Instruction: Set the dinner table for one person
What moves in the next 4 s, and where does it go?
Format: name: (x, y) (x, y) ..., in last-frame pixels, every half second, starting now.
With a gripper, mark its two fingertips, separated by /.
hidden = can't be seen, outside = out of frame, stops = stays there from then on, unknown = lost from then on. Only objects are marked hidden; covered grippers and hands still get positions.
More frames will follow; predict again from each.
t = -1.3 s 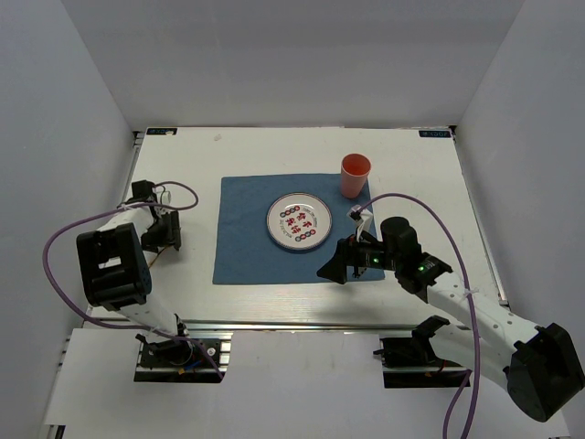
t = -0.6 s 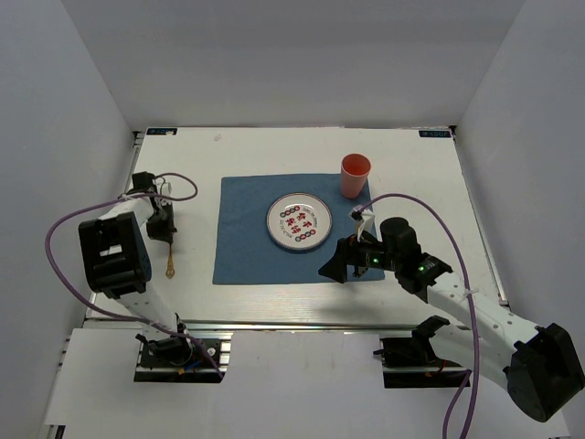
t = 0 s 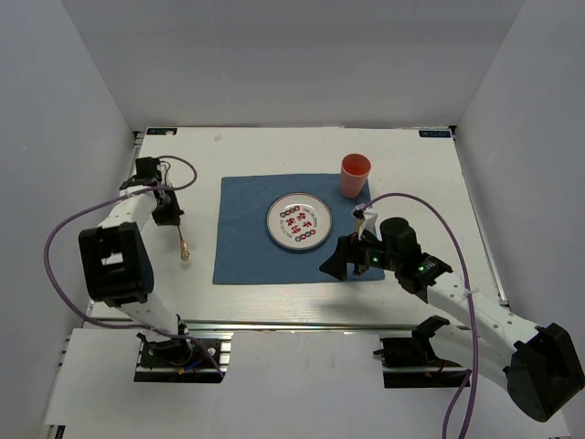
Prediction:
gold fork: (178, 226) (208, 221) (238, 233) (244, 244) (241, 245) stops
robot's left gripper: (179, 222)/(179, 222) (211, 214)/(211, 214) (239, 224)/(239, 224) (245, 237)/(245, 237) (242, 238)/(242, 238) (241, 236)/(241, 236) (240, 238)/(241, 237) (217, 220)/(246, 216) (163, 225)/(196, 216)
robot's right gripper: (320, 266)/(337, 257) (328, 263)/(348, 257) (336, 265)/(357, 261) (336, 267)/(357, 262) (336, 267)/(357, 263) (336, 268)/(357, 264) (336, 268)/(357, 264) (339, 267)/(361, 263) (389, 229)/(421, 230)

